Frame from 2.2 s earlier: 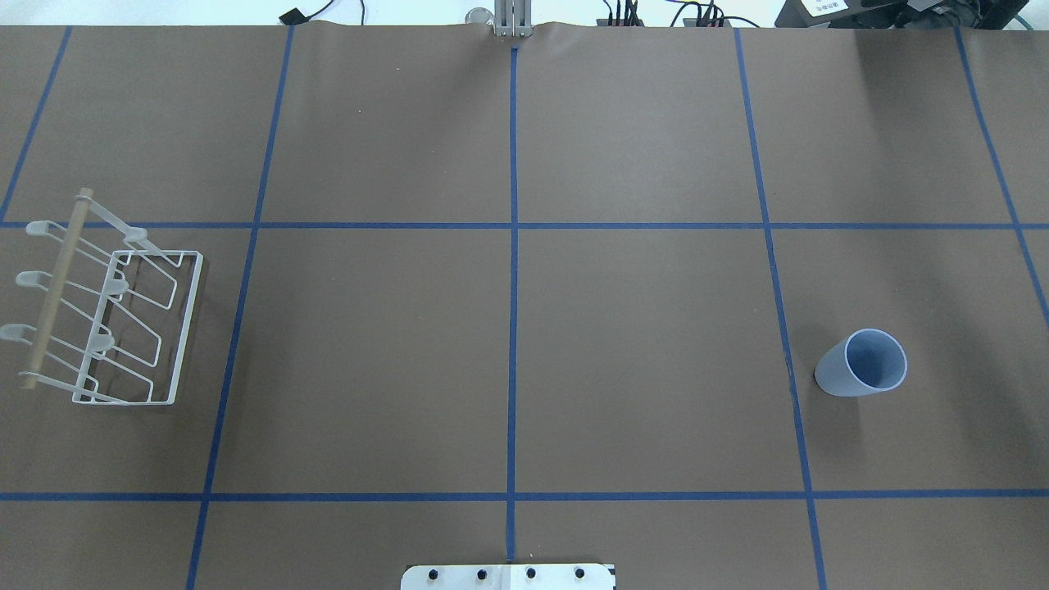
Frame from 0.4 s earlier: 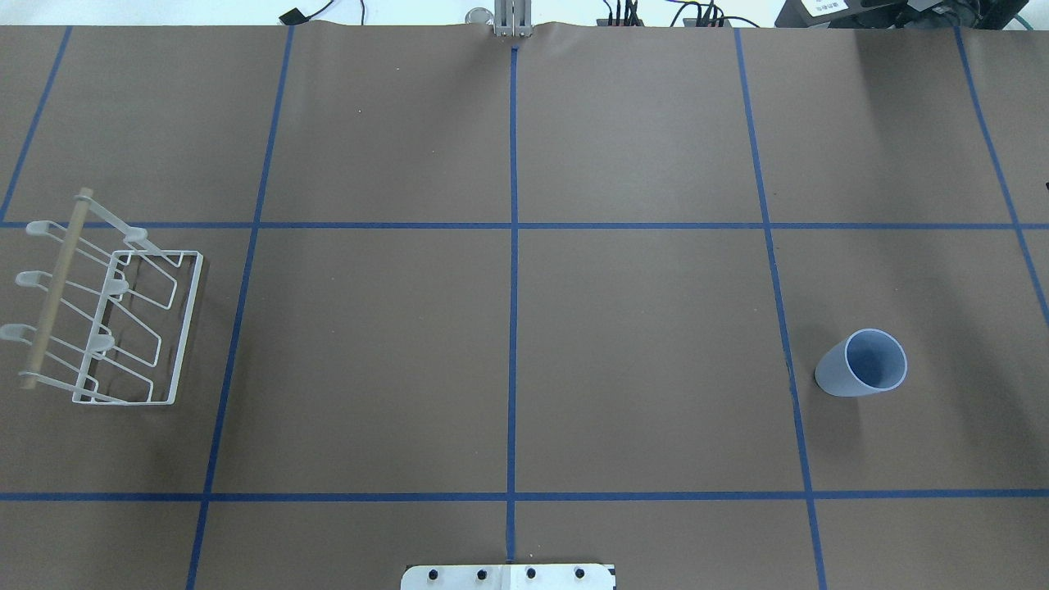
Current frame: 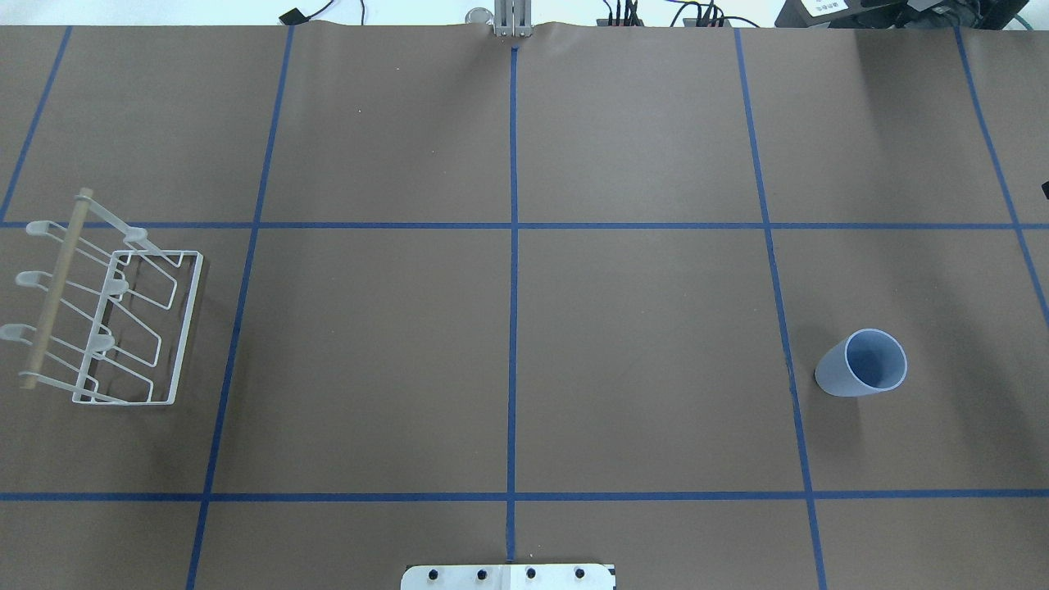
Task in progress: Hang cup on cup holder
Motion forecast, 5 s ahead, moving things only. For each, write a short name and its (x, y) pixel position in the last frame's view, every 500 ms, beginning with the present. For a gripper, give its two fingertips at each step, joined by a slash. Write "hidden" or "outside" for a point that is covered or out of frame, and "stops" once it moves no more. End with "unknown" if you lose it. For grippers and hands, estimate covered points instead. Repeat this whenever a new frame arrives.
light blue cup: (860, 362) (860, 362) (860, 362) (860, 362) (860, 362) (860, 362) (860, 362) (859, 360) (855, 355) (810, 316) (725, 258)
robot's right gripper: (1047, 193)/outside (1031, 200)/outside (971, 229)/(1031, 214) (893, 282)/(951, 265) (872, 328)/(926, 307) (879, 346)/(931, 324) (873, 360)/(924, 336) (878, 357)/(902, 346) (885, 348)/(888, 346) (861, 316)/(863, 315) (748, 244)/(751, 244)

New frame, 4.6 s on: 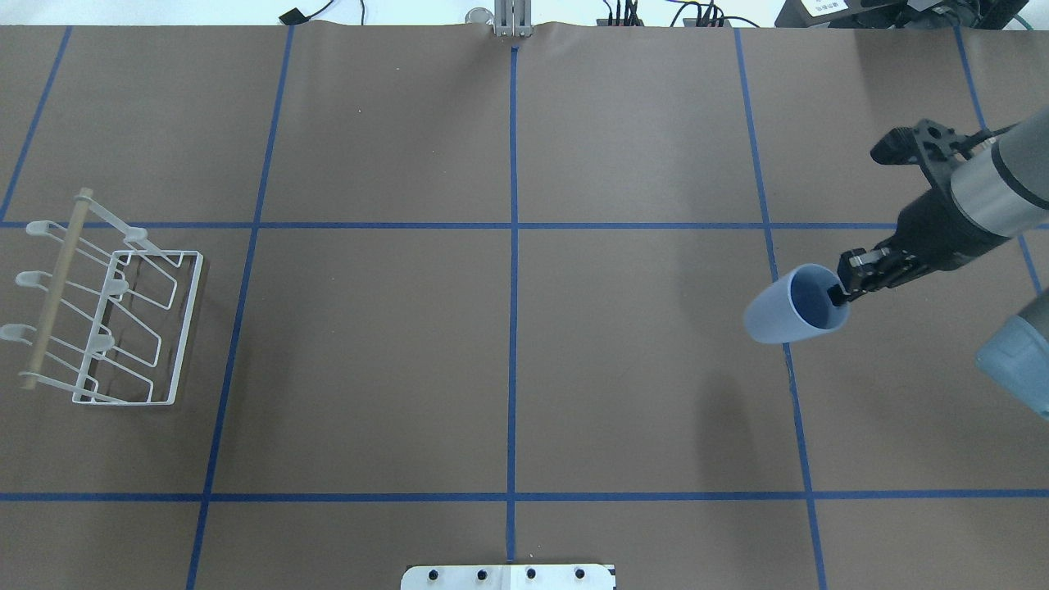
light blue cup: (797, 305) (700, 242) (607, 186) (541, 198) (476, 209) (476, 226) (458, 242) (444, 245) (433, 269) (430, 275) (433, 266)
robot's left gripper: outside outside/(20, 146) (124, 123)/(169, 96) (266, 173)/(298, 138) (371, 224)/(387, 172) (388, 227)/(393, 160) (399, 233)/(392, 157) (407, 263)/(397, 188) (407, 269)/(392, 191) (406, 268)/(390, 196) (405, 272)/(389, 200)
robot's right gripper: (834, 300)/(836, 299) (725, 230)/(728, 231) (650, 198)/(652, 200) (573, 204)/(575, 206) (519, 240)/(520, 244) (527, 259)/(527, 262) (502, 286)/(502, 289) (491, 277)/(491, 280) (482, 305)/(482, 308) stops

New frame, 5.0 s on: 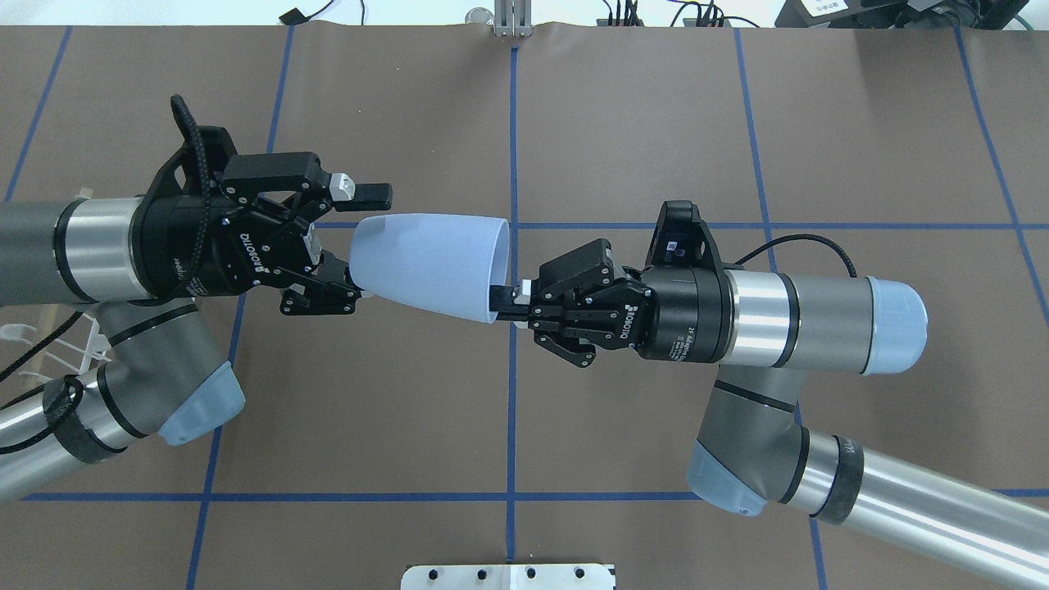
light blue cup: (433, 265) (433, 261) (428, 246) (417, 215) (382, 144) (248, 65) (124, 47) (96, 100) (97, 173) (104, 191) (112, 197)
robot's left gripper: (406, 272)/(389, 200) (409, 269)/(396, 207) (410, 268)/(398, 211) (390, 235)/(377, 184) (343, 142)/(343, 100) (209, 58)/(222, 16) (70, 29)/outside (19, 66)/(61, 44) (41, 158)/(93, 136) (53, 184)/(111, 168) (60, 189)/(118, 175)
robot's right gripper: (479, 301)/(479, 304) (478, 299)/(478, 302) (491, 247)/(488, 305) (577, 170)/(567, 242) (667, 132)/(666, 188) (708, 158)/(718, 194) (776, 162)/(803, 177) (868, 145)/(904, 146) (912, 155)/(953, 148) (929, 174)/(974, 160) (932, 177)/(979, 162)

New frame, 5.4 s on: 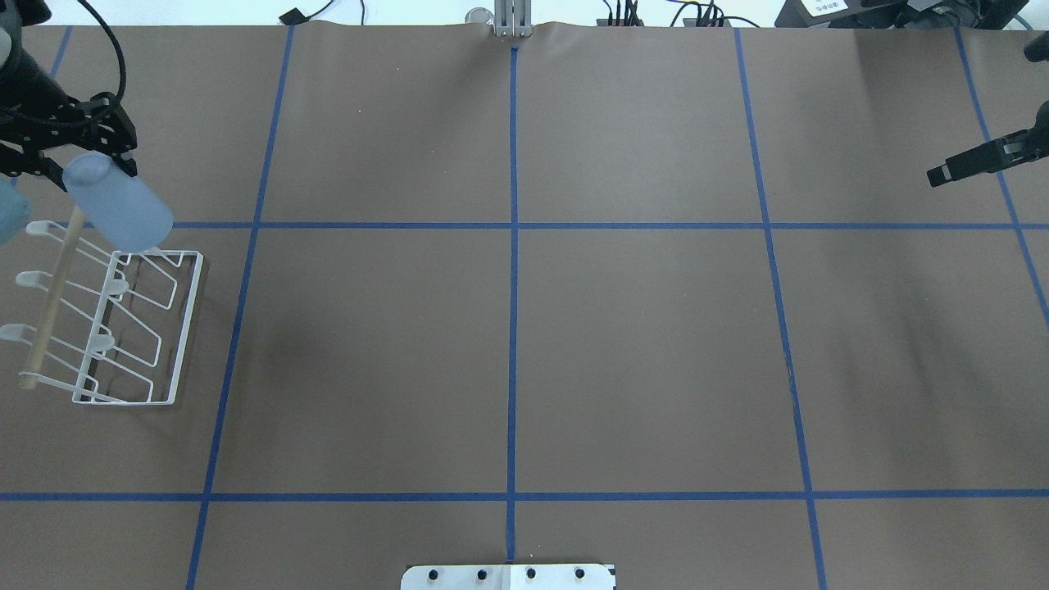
light blue cup: (120, 203) (130, 209) (133, 222) (135, 236) (158, 252) stops
robot's left gripper: (76, 185)/(132, 172) (90, 191)/(144, 179) (101, 204)/(153, 193) (97, 218)/(149, 208) (84, 211)/(156, 197) (31, 179)/(107, 174) outside outside outside outside outside
robot's right gripper: (931, 179)/(980, 165) (930, 181)/(980, 167) (926, 182)/(976, 168) (922, 181)/(971, 167) (921, 174)/(973, 161) (951, 159)/(1007, 147) (1039, 153)/outside outside outside stops

